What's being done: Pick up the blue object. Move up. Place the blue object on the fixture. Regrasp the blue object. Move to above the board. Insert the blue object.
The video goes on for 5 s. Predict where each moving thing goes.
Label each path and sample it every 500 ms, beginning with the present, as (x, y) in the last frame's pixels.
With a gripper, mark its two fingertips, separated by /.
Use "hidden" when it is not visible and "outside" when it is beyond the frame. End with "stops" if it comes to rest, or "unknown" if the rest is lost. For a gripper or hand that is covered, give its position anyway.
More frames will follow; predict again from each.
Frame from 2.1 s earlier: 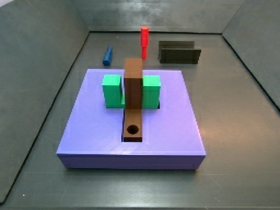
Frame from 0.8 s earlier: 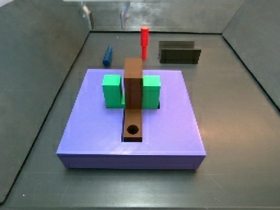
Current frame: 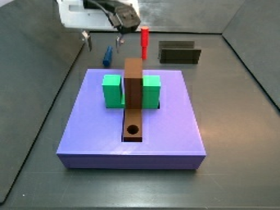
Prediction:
blue peg: (108, 56) (108, 56) (108, 56) (109, 56) (110, 56) (110, 56) (110, 54) (109, 44) (115, 28) (122, 14) (129, 0)
gripper: (117, 51)/(90, 50) (118, 60)/(92, 58) (121, 63)/(95, 62) (120, 63)/(95, 62) (115, 62)/(103, 62) (115, 61)/(103, 61) (116, 60)/(105, 59) (116, 51)/(104, 51) (116, 40)/(103, 40) (122, 18)/(108, 17) (136, 1)/(122, 1)

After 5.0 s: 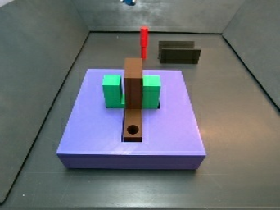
blue peg: (129, 0) (143, 0) (155, 7) (167, 14) (175, 32) (182, 40) (183, 44) stops
gripper: (136, 1)/(122, 1) outside outside (174, 10)/(159, 11) (184, 31)/(170, 32) (190, 39)/(177, 40) (190, 44)/(177, 44) (198, 43)/(169, 45) (206, 29)/(176, 30) (212, 26)/(182, 26) (218, 23)/(189, 22)

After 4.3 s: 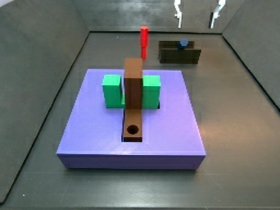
gripper: (210, 27)/(180, 27) (216, 24)/(187, 23) (214, 23)/(185, 22) (210, 23)/(181, 27) (207, 27)/(177, 34) (202, 37)/(173, 41) (198, 42)/(170, 46) (191, 45)/(173, 48) (190, 44)/(177, 46) stops

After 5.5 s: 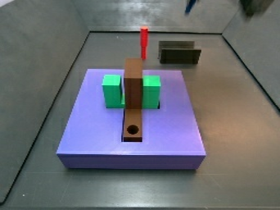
blue peg: (191, 3) hidden hidden hidden hidden (132, 2) (130, 30) (132, 66) (135, 89) (134, 105) (129, 109)
gripper: (199, 0)/(184, 4) outside outside outside outside outside outside (151, 54)/(117, 57) (151, 89)/(123, 91) (149, 96)/(121, 97) (141, 103)/(114, 105)

